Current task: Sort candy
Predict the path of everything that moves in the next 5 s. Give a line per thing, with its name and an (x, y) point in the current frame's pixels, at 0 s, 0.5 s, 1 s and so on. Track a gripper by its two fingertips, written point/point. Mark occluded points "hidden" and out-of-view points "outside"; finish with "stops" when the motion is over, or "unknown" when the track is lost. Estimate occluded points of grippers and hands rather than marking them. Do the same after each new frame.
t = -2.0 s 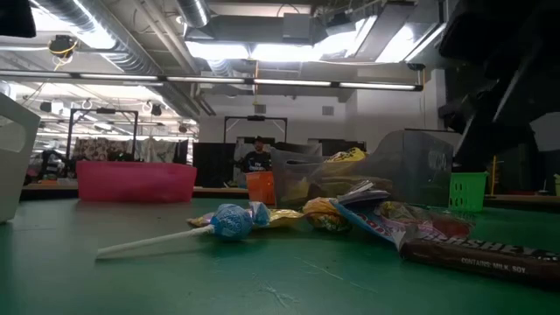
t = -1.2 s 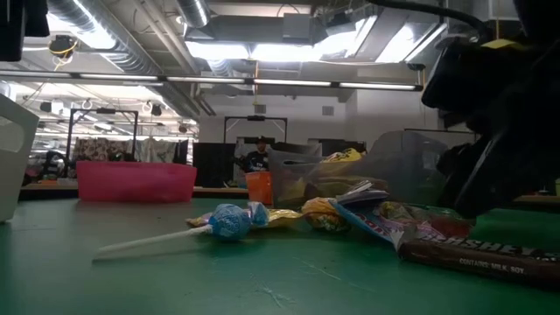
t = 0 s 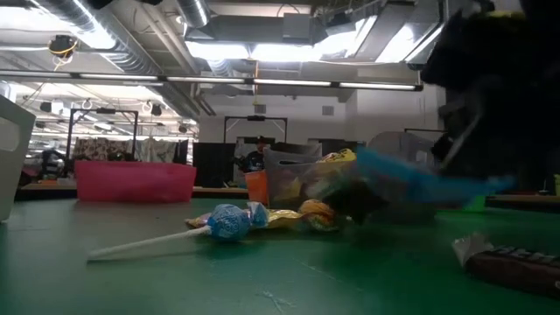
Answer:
blue and red candy packet: (427, 179) (348, 83) (305, 62) (295, 52) (284, 38) (281, 46) (242, 66) (170, 88) (139, 99) (127, 150) hidden
brown candy bar with silver seam: (352, 196) (371, 221) stops
robot's left gripper: outside outside (245, 18)/outside (260, 47)/(273, 28) (269, 56)/(282, 38) (275, 47)/(276, 46) (249, 65)/(249, 65) (141, 94)/(141, 94) (140, 95)/(140, 95) (141, 101)/(143, 103) (146, 100)/(151, 104)
robot's right gripper: (436, 187)/(435, 188) (365, 100)/(365, 100) (317, 73)/(317, 73) (308, 58)/(308, 59) (301, 41)/(301, 42) (299, 39)/(299, 40) (297, 20)/(298, 38) (328, 26)/(315, 51) (340, 59)/(327, 82) (350, 59)/(334, 83) outside/(357, 34)

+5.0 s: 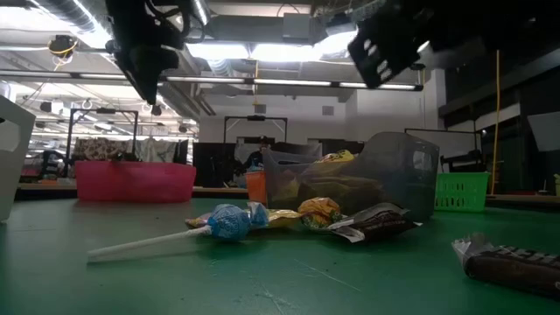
brown candy bar with silver seam: (373, 223) (373, 223) (373, 223) (373, 223) (373, 223) (373, 223) (373, 223) (373, 223) (386, 221) (396, 222) (397, 227)
translucent gray bin: (355, 179) (355, 179) (355, 179) (353, 179) (345, 180) (345, 180) (345, 180) (345, 180) (358, 162) (382, 152) (376, 178)
robot's left gripper: (147, 100)/(152, 104) (150, 100)/(156, 103) (150, 100)/(156, 103) (152, 104)/(157, 106) (156, 101)/(161, 103) (160, 99)/(164, 100) (162, 97)/(166, 98) (166, 96)/(171, 97) stops
robot's right gripper: outside/(360, 25) (448, 64)/(405, 81) (442, 93)/(377, 113) (425, 135)/(368, 141) (406, 193)/(355, 183) (417, 156)/(359, 156) (435, 151)/(372, 141) (434, 243)/(369, 208) (456, 248)/(390, 226) (484, 259)/(418, 241) (438, 209)/(388, 196)

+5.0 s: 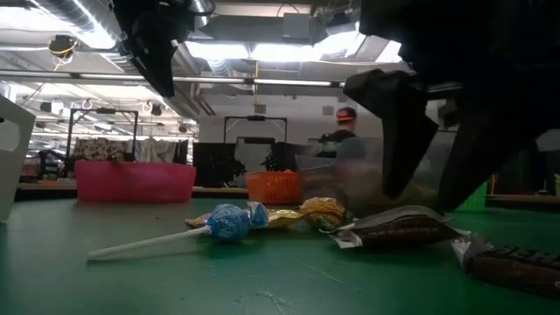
brown candy bar with silver seam: (397, 227) (397, 227) (383, 234) (374, 226) (387, 224) (272, 116) (172, 37) hidden hidden hidden hidden
robot's left gripper: (167, 96)/(171, 97) (167, 96)/(171, 97) (168, 96)/(172, 96) (170, 93)/(174, 93) (179, 85)/(181, 84) (161, 69)/(158, 63) (162, 69)/(161, 63) (169, 76)/(170, 71) (172, 79)/(174, 75) stops
robot's right gripper: (438, 209)/(388, 196) (452, 190)/(396, 186) (451, 241)/(394, 229) (450, 246)/(411, 240) (431, 238)/(428, 237) (321, 134)/(321, 134) (180, 18)/(180, 18) outside outside outside outside

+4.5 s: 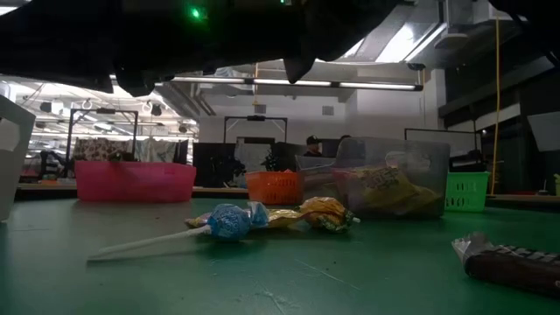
blue lollipop: (213, 226) (213, 226) (213, 226) (213, 226) (213, 226) (213, 226) (217, 225) (222, 224) (231, 210) (272, 145) (342, 89)
robot's left gripper: (172, 79)/(175, 75) (172, 79)/(175, 75) (181, 69)/(183, 60) (193, 58)/(191, 22) (198, 130)/(188, 99) (193, 202)/(181, 193) (193, 234)/(182, 238) (193, 247)/(189, 252) (194, 239)/(194, 239) (250, 135)/(250, 135) (365, 66)/(365, 66)
robot's right gripper: outside outside outside outside (426, 9)/(411, 17) (456, 56)/(442, 62) (451, 51)/(438, 58) stops

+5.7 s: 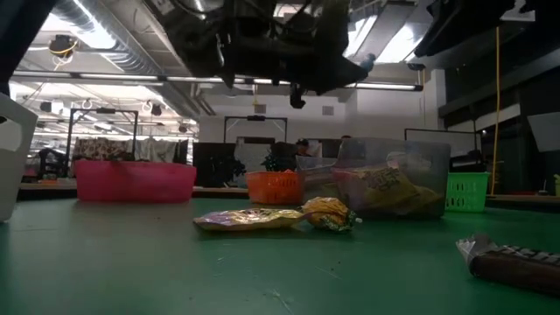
robot's left gripper: (364, 72)/(364, 72) (373, 81)/(373, 81) (386, 125)/(386, 125) (379, 132)/(382, 131) (383, 122)/(391, 116) (373, 90)/(379, 85) (360, 91)/(361, 81) (307, 126)/(298, 116) (272, 184)/(263, 183) (261, 214)/(250, 216) (257, 228)/(253, 230)
robot's right gripper: (427, 52)/(418, 54) (416, 53)/(411, 51) (415, 53)/(411, 51) (416, 53)/(411, 51) (416, 53)/(411, 51) (422, 52)/(415, 53) (440, 45)/(430, 54) (456, 76)/(441, 89) (457, 85)/(442, 97) stops

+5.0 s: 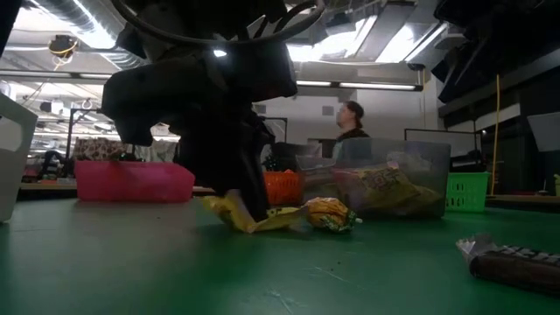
yellow candy packet: (250, 214) (284, 166) (335, 113) (365, 111) (381, 142) (389, 164) stops
robot's left gripper: (257, 228)/(253, 230) (276, 201)/(276, 201) (354, 114)/(354, 114) (366, 108)/(366, 108) (360, 108)/(367, 104) (369, 97)/(376, 91) (388, 72)/(399, 57) (373, 105)/(370, 100) (347, 171)/(325, 180) (340, 181)/(316, 191) (337, 220)/(316, 235)

